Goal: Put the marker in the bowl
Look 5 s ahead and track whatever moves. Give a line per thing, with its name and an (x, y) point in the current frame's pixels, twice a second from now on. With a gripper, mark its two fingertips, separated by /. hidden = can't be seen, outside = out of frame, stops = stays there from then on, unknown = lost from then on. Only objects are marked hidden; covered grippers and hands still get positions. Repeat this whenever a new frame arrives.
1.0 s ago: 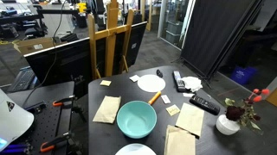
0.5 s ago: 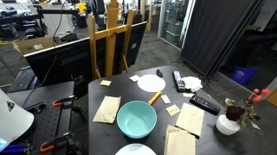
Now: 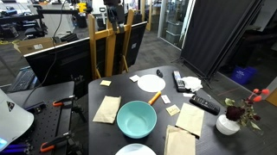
gripper: (123, 33)/(116, 31) (140, 51)/(130, 47) (147, 64)/(136, 59) (151, 78)/(140, 71) (152, 79)/(140, 71) (153, 81)/(142, 73) (155, 89)/(144, 81) (159, 93)/(147, 86) (163, 96)/(150, 88) (164, 98)/(151, 91) (163, 100)/(152, 94)

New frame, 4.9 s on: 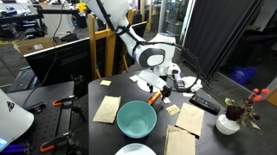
orange marker: (154, 99) (154, 99) (156, 97) (154, 94) (143, 93) (131, 92) (126, 96) (126, 103) (130, 108) (135, 110) (138, 121)
gripper: (163, 100)/(152, 93) (160, 99)/(155, 96) (160, 98)/(157, 96) (165, 91)/(162, 89) (156, 88)/(153, 86) (137, 91)/(135, 89) (129, 98)/(129, 95) (130, 106)/(130, 103) (134, 110)/(134, 107) (139, 112)/(139, 109) (144, 113)/(144, 105)

